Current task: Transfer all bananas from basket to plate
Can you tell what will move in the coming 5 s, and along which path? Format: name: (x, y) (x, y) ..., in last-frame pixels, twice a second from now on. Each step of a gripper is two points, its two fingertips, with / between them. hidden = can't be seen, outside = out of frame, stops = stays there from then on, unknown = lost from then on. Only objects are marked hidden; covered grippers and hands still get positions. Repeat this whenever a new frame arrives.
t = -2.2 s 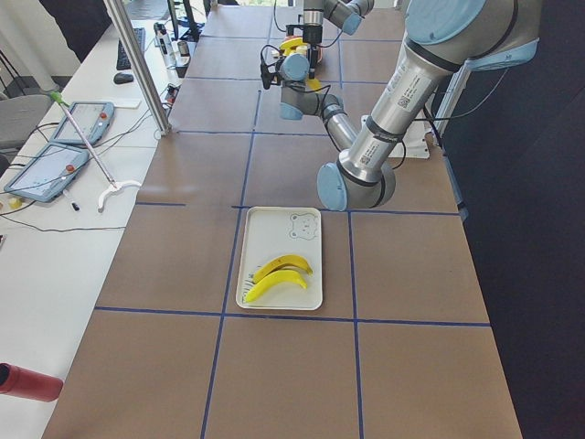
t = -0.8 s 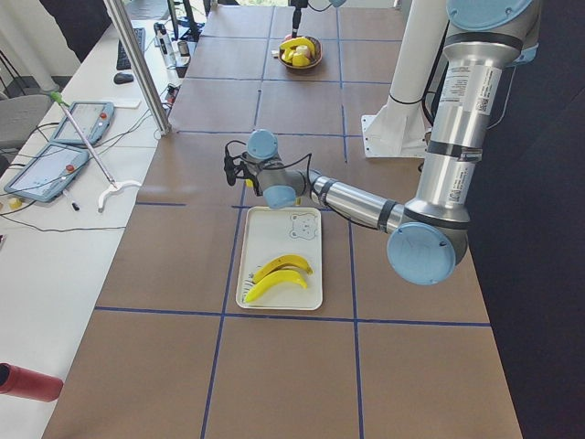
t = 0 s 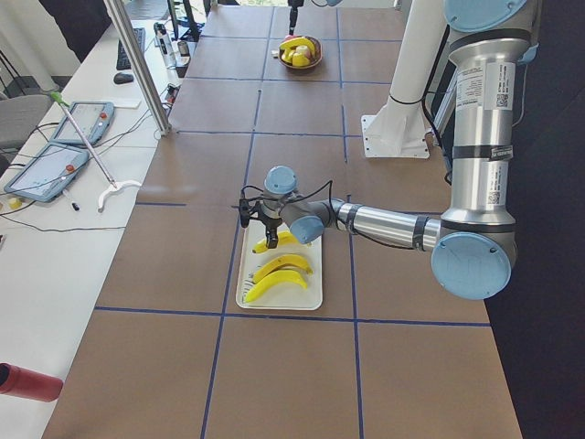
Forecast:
yellow banana: (297, 44) (297, 44) (297, 44) (297, 44) (297, 44) (296, 44) (292, 43) (287, 41) (282, 39) hidden hidden
robot's left gripper: (269, 245)/(267, 225) (272, 222)/(269, 200) (270, 197)/(267, 175) (270, 195)/(267, 173) (270, 194)/(267, 173) (270, 194)/(267, 173) (270, 194)/(267, 173) (270, 192)/(267, 170) (268, 153)/(267, 131) (275, 115)/(273, 91) (278, 100)/(275, 77)
robot's right gripper: (292, 36)/(293, 30) (298, 36)/(297, 28) (303, 38)/(303, 29) (305, 42)/(304, 33) (308, 44)/(307, 36) (307, 45)/(306, 41) (305, 40)/(305, 37) (302, 26)/(301, 24) (295, 42)/(294, 41) (301, 71)/(300, 70) (306, 82)/(305, 81)

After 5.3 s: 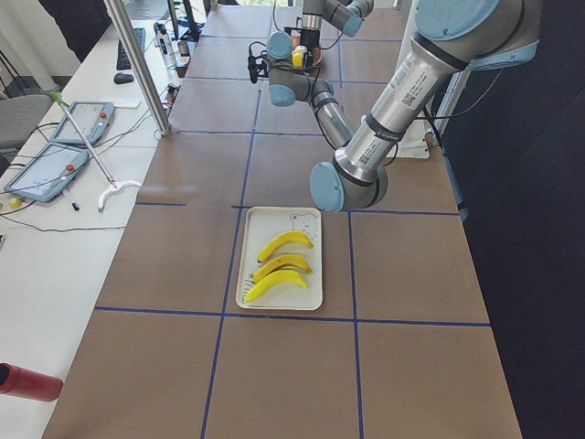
yellow banana: hidden hidden hidden (282, 94) (275, 143) (267, 195) (273, 215) (278, 229) hidden hidden hidden
robot's left gripper: (278, 96)/(275, 73) (286, 91)/(285, 72) (287, 86)/(286, 78) (278, 93)/(277, 85) (261, 145)/(260, 138) (259, 202)/(257, 195) (266, 230)/(262, 216) (266, 221)/(264, 202) (240, 236)/(246, 213) (230, 295)/(238, 263) (234, 306)/(240, 273)
robot's right gripper: (307, 83)/(305, 82) (307, 84)/(306, 83) (307, 84)/(306, 83) (309, 71)/(305, 70) (305, 57)/(303, 56) (298, 49)/(298, 46) (288, 35)/(290, 32) (283, 23)/(284, 15) (282, 3)/outside outside outside

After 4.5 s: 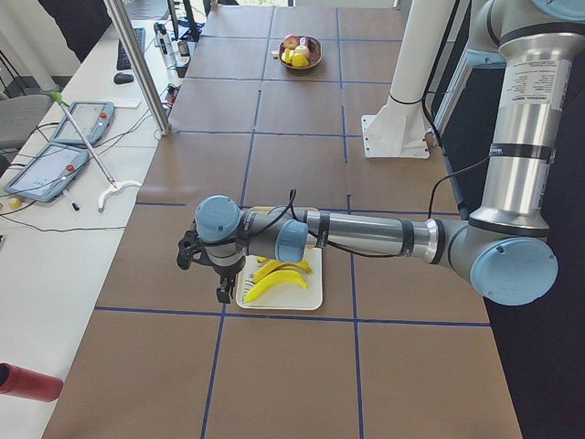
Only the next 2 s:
robot's left gripper: (230, 292)/(238, 260) (234, 305)/(240, 272) (236, 309)/(242, 275) stops

